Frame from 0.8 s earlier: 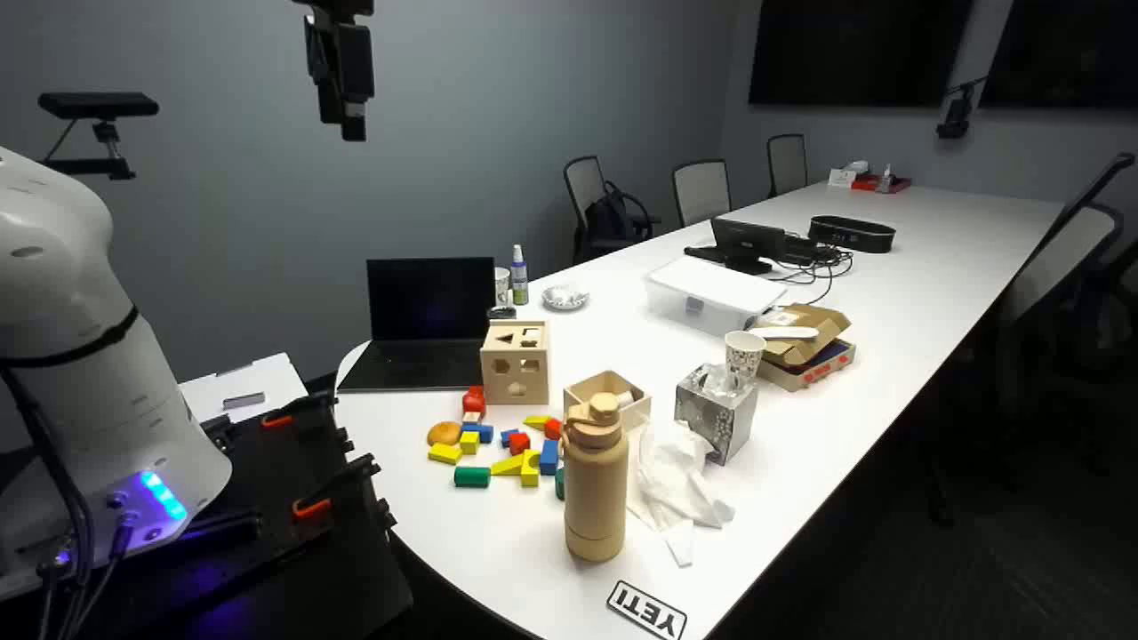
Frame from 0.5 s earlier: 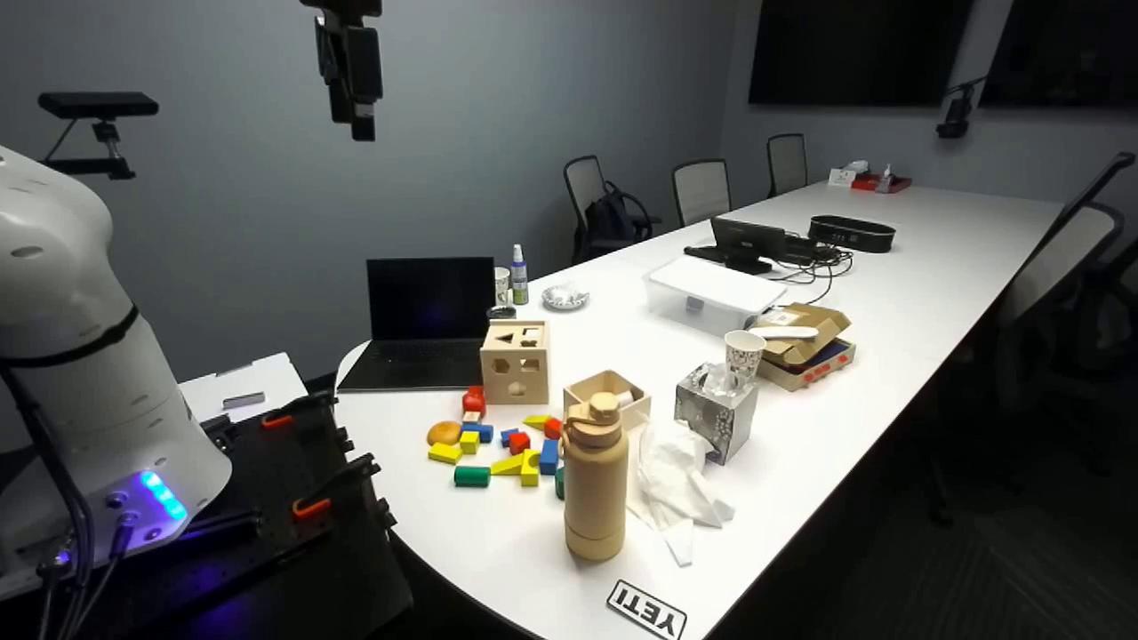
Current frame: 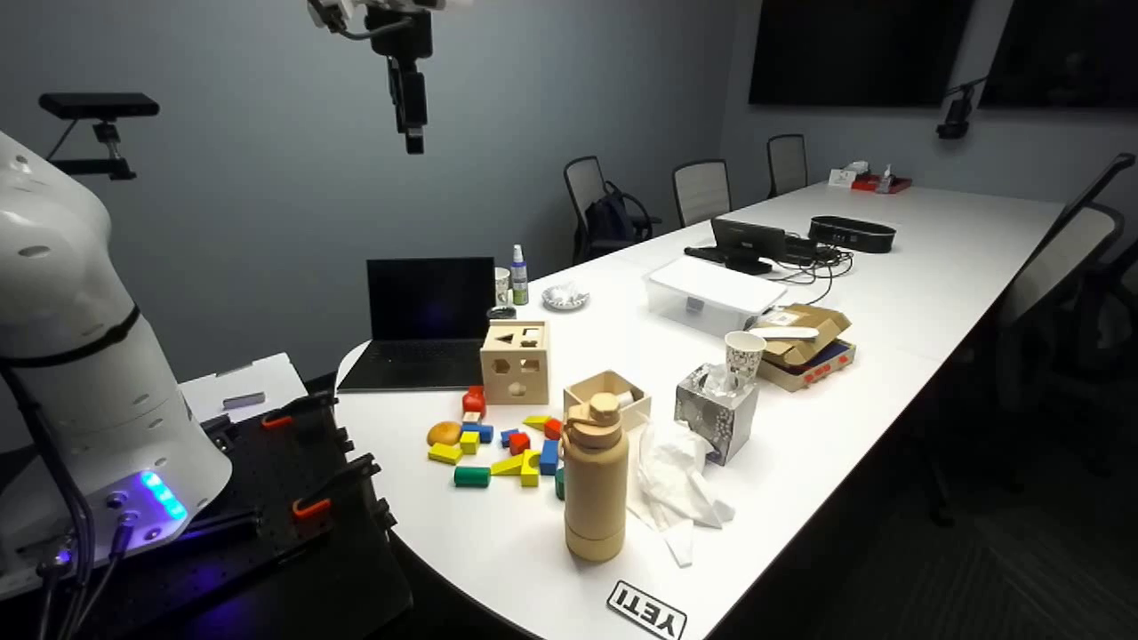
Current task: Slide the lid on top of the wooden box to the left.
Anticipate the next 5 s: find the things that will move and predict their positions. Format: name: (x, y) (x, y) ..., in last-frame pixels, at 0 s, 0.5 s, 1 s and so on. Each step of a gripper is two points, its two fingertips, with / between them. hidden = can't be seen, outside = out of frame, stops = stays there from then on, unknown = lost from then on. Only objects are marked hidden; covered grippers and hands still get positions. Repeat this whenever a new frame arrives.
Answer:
gripper: (419, 153)/(408, 133) (438, 203)/(446, 185) (464, 266)/(485, 246) (449, 305)/(482, 291) (444, 323)/(480, 312) (466, 323)/(501, 311) (467, 339)/(503, 329) stops

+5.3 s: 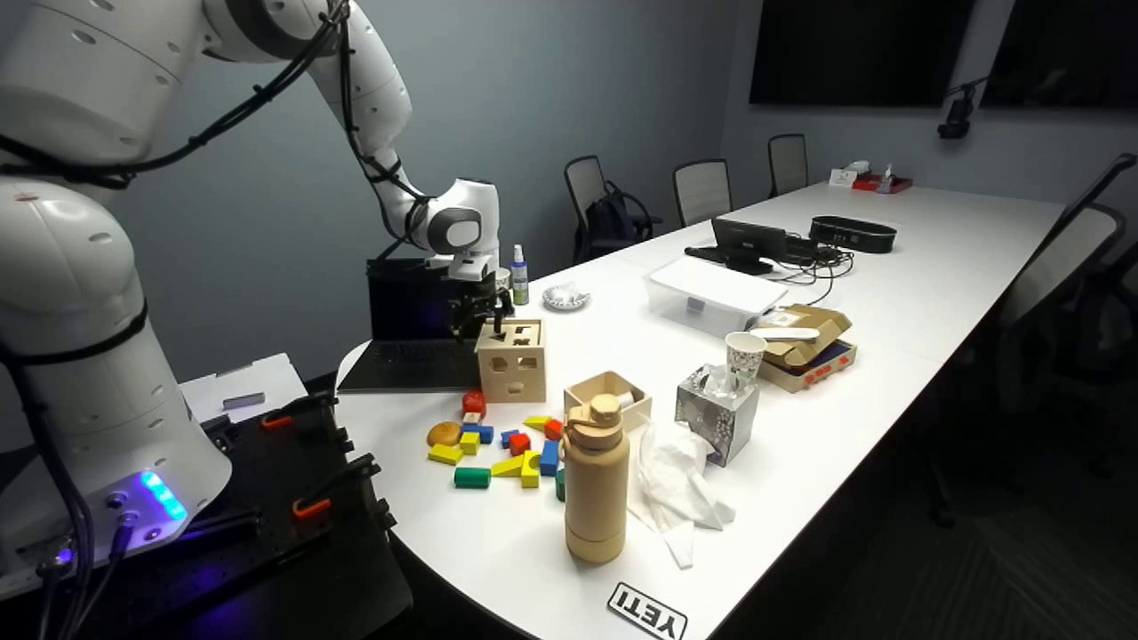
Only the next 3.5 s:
wooden lid with shape cutouts: (509, 334) (505, 336) (501, 336) (489, 338) stops
gripper: (464, 342)/(498, 332) (459, 341)/(493, 332) (457, 341)/(490, 332) (445, 346)/(479, 339) (442, 347)/(476, 340) (434, 342)/(467, 335) (431, 339)/(464, 331) (441, 309)/(471, 296)

